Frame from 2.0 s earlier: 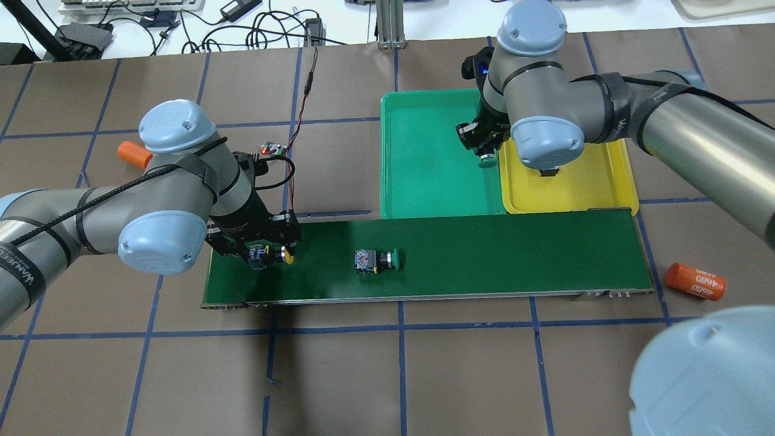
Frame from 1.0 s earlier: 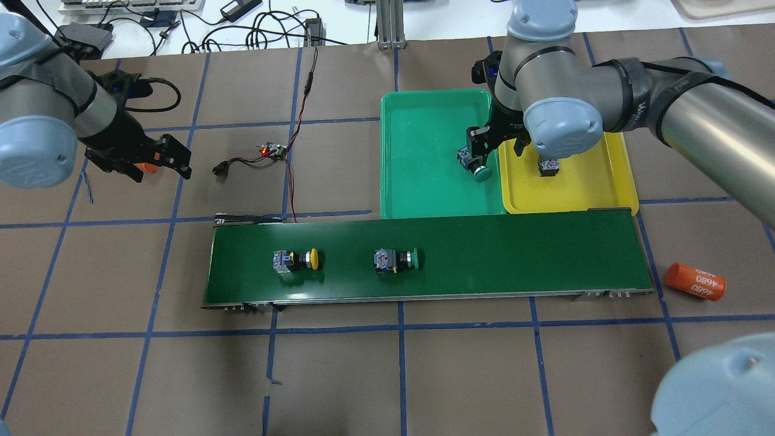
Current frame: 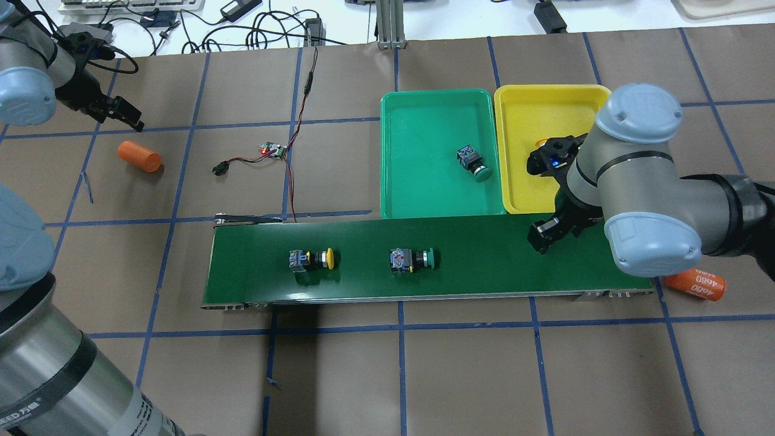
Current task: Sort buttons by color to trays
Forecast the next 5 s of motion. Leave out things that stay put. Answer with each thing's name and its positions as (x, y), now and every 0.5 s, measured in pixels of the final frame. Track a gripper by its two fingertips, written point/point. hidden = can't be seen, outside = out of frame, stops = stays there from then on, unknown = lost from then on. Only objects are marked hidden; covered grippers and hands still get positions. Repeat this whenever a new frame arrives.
green push button: (412, 259) (421, 259) (430, 258) (438, 258) (447, 258) (456, 258) (465, 257) (475, 257) (485, 257) (494, 256) (504, 256)
yellow push button: (311, 260) (320, 259) (328, 259) (337, 259) (346, 258) (354, 258) (363, 258) (372, 258) (382, 257) (391, 257) (401, 257)
plain orange cylinder: (139, 156) (139, 156) (139, 156) (139, 156) (138, 162) (142, 161) (184, 186) (248, 229) (266, 247) (278, 259) (288, 259)
robot's left gripper: (105, 120)/(140, 128) (120, 127)/(152, 135) (118, 141)/(149, 147) (124, 148)/(153, 154) (127, 158)/(155, 163) (128, 158)/(160, 155) (168, 188)/(208, 179) (233, 233)/(277, 223) (249, 249)/(292, 243) (232, 210)/(280, 205) (179, 150)/(238, 145)
robot's right gripper: (539, 247)/(570, 232) (548, 247)/(563, 217) (556, 233)/(555, 198) (554, 236)/(551, 201) (554, 237)/(551, 202) (554, 237)/(552, 202) (555, 236)/(553, 200) (554, 238)/(552, 203) (554, 241)/(551, 207) (552, 243)/(550, 209) (547, 250)/(545, 215)

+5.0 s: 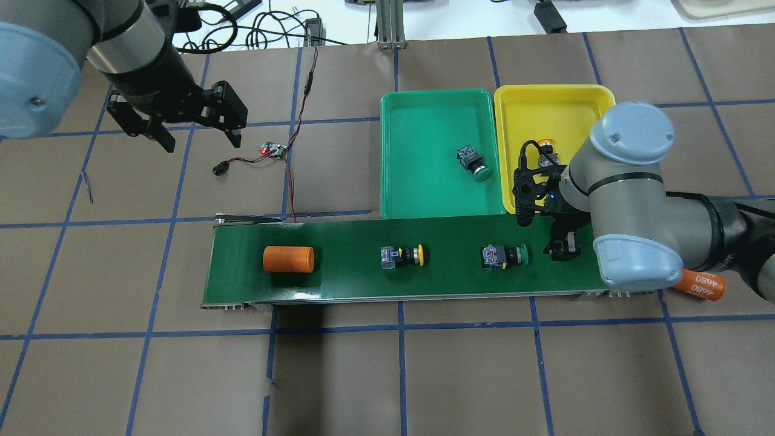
green push button: (505, 256) (515, 256) (524, 255) (529, 249) (522, 231) (506, 196) (465, 165) (449, 173) stops
yellow push button: (402, 257) (412, 256) (422, 256) (431, 255) (441, 255) (450, 254) (461, 254) (470, 253) (480, 253) (490, 253) (500, 252)
plain orange cylinder: (288, 259) (299, 256) (308, 255) (317, 254) (327, 254) (338, 254) (347, 253) (357, 253) (366, 253) (376, 252) (385, 252)
robot's left gripper: (176, 148)/(237, 144) (157, 136)/(219, 127) (155, 139)/(215, 129) (155, 138)/(215, 128) (147, 133)/(208, 123) (151, 134)/(211, 122) (156, 140)/(215, 127) stops
robot's right gripper: (547, 250)/(544, 215) (545, 264)/(541, 229) (543, 275)/(539, 240) (536, 269)/(534, 249) (533, 261)/(532, 245) (512, 205)/(511, 189) (465, 173)/(463, 157) (457, 172)/(455, 144) (503, 166)/(500, 137) (531, 173)/(528, 142) (539, 213)/(535, 180)

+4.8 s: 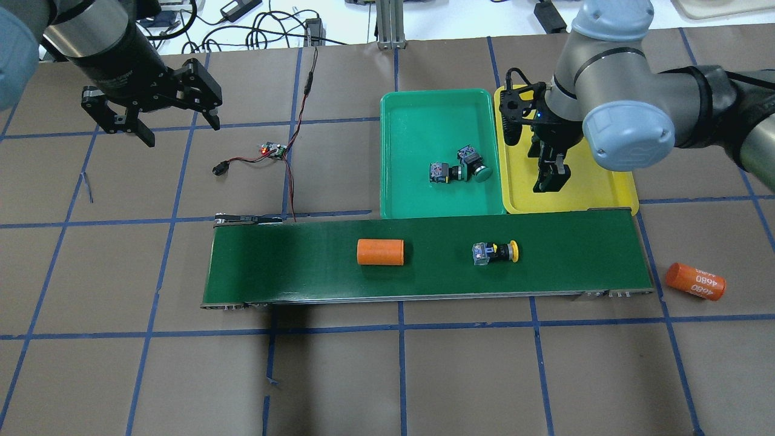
yellow push button: (495, 252) (505, 252) (515, 252) (524, 252) (532, 250) (538, 249) (544, 246) (540, 173) (534, 143) stops
plain orange cylinder: (380, 252) (390, 252) (400, 251) (409, 251) (418, 251) (428, 250) (437, 249) (446, 249) (456, 249) (465, 249) (474, 248)
robot's right gripper: (537, 190)/(533, 158) (543, 235)/(539, 203) (548, 262)/(543, 227) (544, 264)/(540, 228) (541, 265)/(537, 229) (541, 269)/(537, 236) (540, 253)/(538, 238) (538, 180)/(536, 165) (526, 141)/(525, 122) (526, 149)/(524, 114) (545, 145)/(541, 106)

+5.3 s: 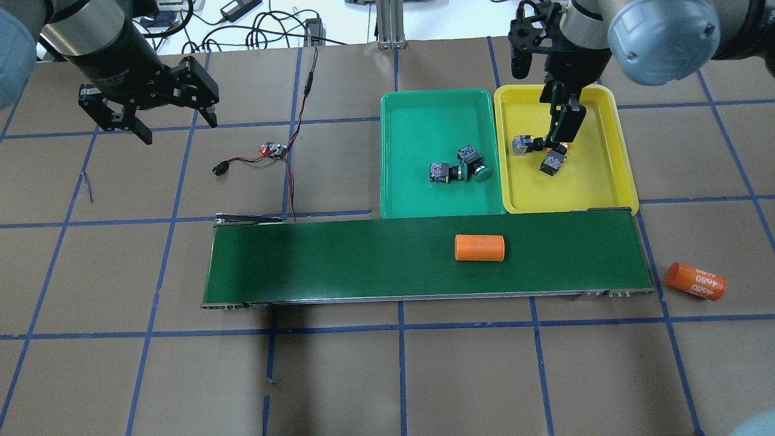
plain orange cylinder: (480, 248) (490, 247) (499, 247) (508, 247) (518, 247) (529, 246) (539, 246) (550, 245) (561, 245) (571, 244) (581, 243)
robot's right gripper: (548, 145)/(545, 104) (544, 151)/(542, 108) (558, 167)/(561, 120) (551, 169)/(587, 127) (542, 149)/(608, 136) (543, 140)/(614, 143) (544, 138)/(617, 142) (543, 139)/(616, 142) stops

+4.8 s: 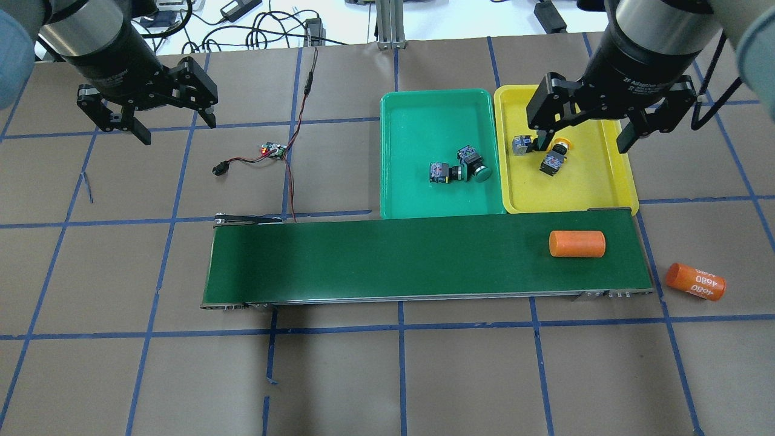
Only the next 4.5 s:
plain orange cylinder: (576, 243) (587, 243) (597, 243) (607, 242) (617, 242) (627, 241) (638, 241) (654, 254) (658, 283) (658, 288)

